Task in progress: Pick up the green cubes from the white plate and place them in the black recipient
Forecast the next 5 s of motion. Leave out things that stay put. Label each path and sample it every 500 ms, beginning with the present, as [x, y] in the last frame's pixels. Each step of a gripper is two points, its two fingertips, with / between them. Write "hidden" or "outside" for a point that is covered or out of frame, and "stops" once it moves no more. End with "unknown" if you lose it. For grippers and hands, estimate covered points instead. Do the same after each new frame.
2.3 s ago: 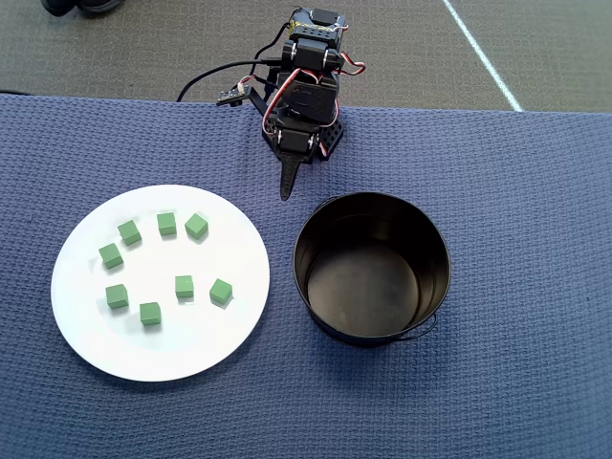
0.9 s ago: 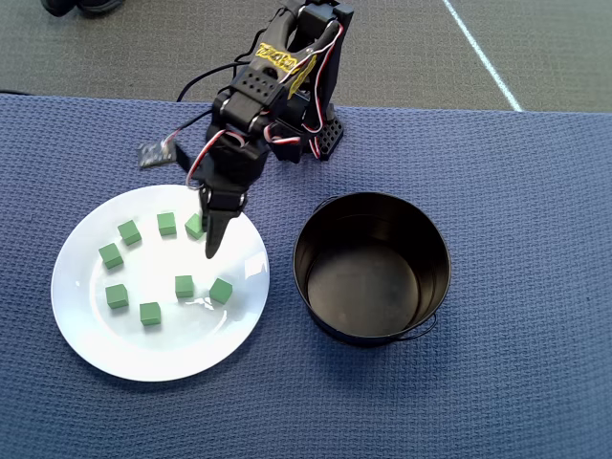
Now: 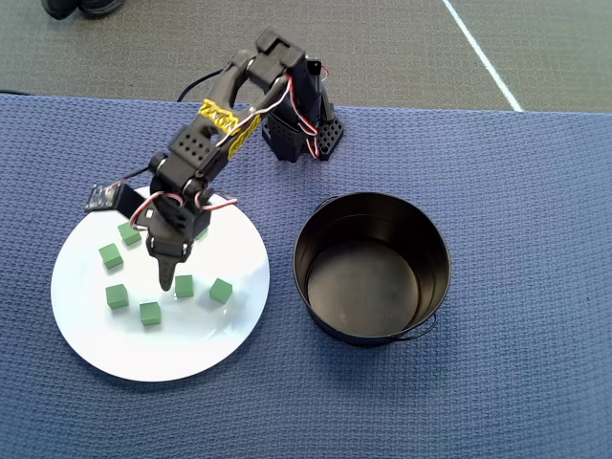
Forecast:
green cube: [184, 286] [184, 286] [184, 287] [198, 252] [302, 249] [366, 284] [366, 292] stops
gripper: [174, 263]/[169, 281] [189, 284]/[188, 301] [189, 285]/[188, 291] [164, 254]/[163, 257] [337, 245]/[338, 248] [357, 257]/[370, 283] [198, 261]/[182, 273] [221, 286]/[207, 300] [242, 274]/[230, 289] [225, 274]/[218, 291] [219, 277]/[213, 291]

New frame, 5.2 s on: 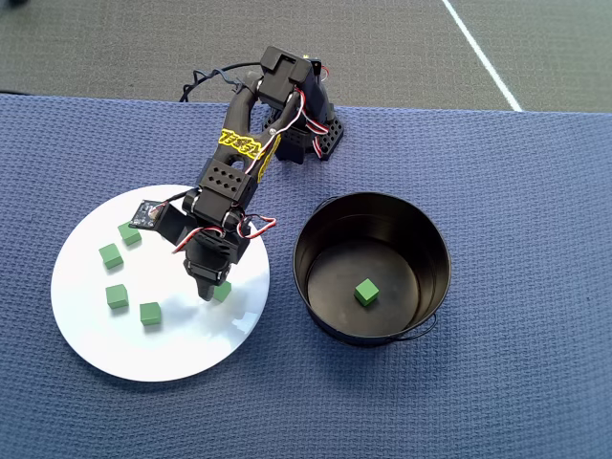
green cube: [220, 291] [217, 281] [277, 265] [378, 246] [379, 251] [378, 249] [378, 249] [378, 249] [378, 249] [378, 249] hidden
green cube: hidden hidden hidden [196, 226] [196, 226] [196, 226] [196, 226] [195, 227] [211, 219] [227, 211] [371, 253]
gripper: [220, 277]/[214, 290] [219, 278]/[218, 281] [232, 245]/[230, 248] [367, 240]/[368, 243] [315, 238]/[327, 260] [226, 225]/[246, 245] [198, 208]/[217, 227] [184, 216]/[200, 234] [176, 223]/[178, 225] [219, 208]/[220, 211] [366, 248]/[367, 251]

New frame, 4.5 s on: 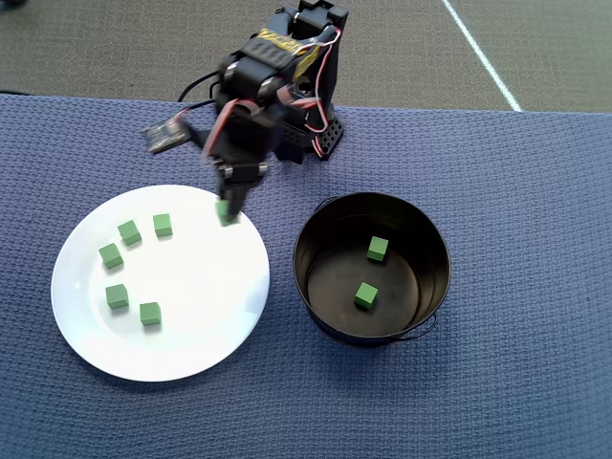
green cube: [227, 211] [371, 253] [402, 270] stops
green cube: [163, 225] [163, 225] [163, 225] [163, 225] [163, 225] [163, 225] [163, 225] [163, 225] [163, 225] [158, 220] [209, 223]
gripper: [219, 208]/[220, 211] [366, 248]/[367, 251] [317, 230]/[336, 254] [180, 231]/[192, 260] [164, 215]/[189, 241] [147, 216]/[159, 245] [149, 209]/[154, 237] [147, 216]/[152, 236] [155, 212]/[159, 228] [164, 212]/[166, 223] [161, 209]/[162, 212]

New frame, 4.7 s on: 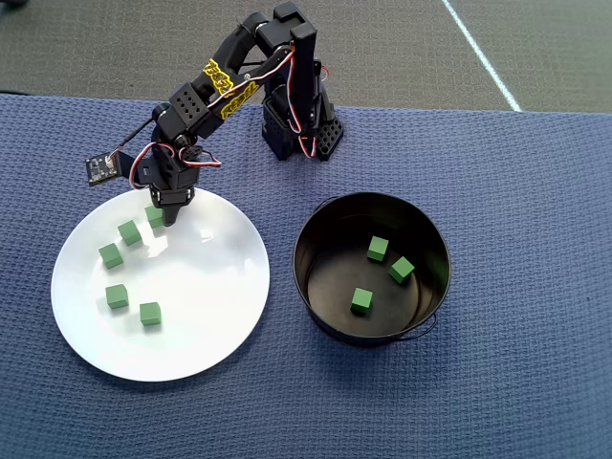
green cube: [361, 300] [361, 300] [361, 300] [362, 311] stops
green cube: [155, 216] [246, 227] [337, 238] [357, 254] [352, 246] stops
gripper: [162, 213]/[163, 216] [176, 198]/[176, 201] [348, 234]/[349, 237] [343, 232]/[367, 265] [189, 234]/[179, 258] [167, 263]/[156, 287] [161, 278]/[149, 302] [142, 291]/[132, 313] [147, 292]/[140, 312] [153, 298]/[147, 317] [163, 302]/[159, 321]

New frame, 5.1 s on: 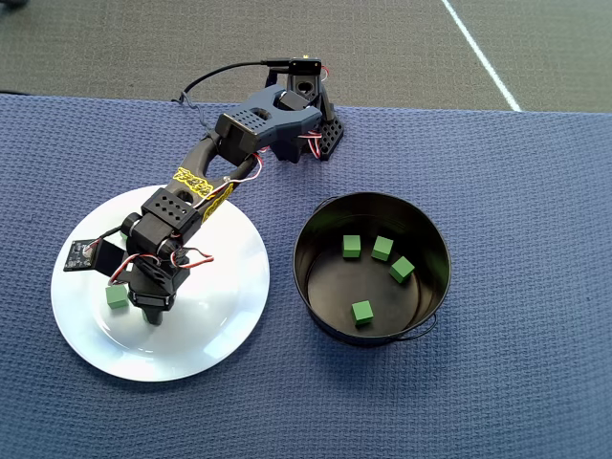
green cube: [362, 313] [362, 313] [362, 313] [362, 313] [362, 313] [362, 313] [362, 313] [356, 313] [343, 313] [331, 314] [331, 314]
green cube: [152, 312] [145, 306] [141, 301] [141, 301] [142, 295] [145, 264] [260, 251] [365, 262] [385, 276] [404, 288] [404, 288]
gripper: [163, 302]/[160, 314] [161, 303]/[161, 303] [166, 296]/[160, 317] [157, 285]/[152, 307] [147, 286]/[146, 290] [147, 268]/[145, 271] [247, 239]/[246, 241] [380, 259]/[382, 263] [266, 263]/[266, 295] [131, 250]/[113, 275] [115, 261]/[99, 284]

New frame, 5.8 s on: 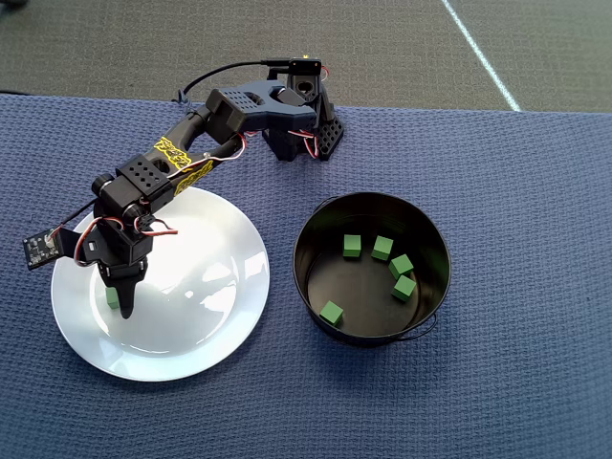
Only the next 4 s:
green cube: [117, 296] [117, 296] [116, 291] [136, 270] [240, 256] [330, 281] [383, 296] stops
gripper: [114, 284]/[121, 308] [113, 292]/[120, 311] [105, 293]/[106, 296] [106, 257]/[105, 260] [258, 260]/[258, 263] [375, 267]/[382, 279] [276, 254]/[283, 282] [134, 230]/[128, 253] [91, 229]/[99, 251]

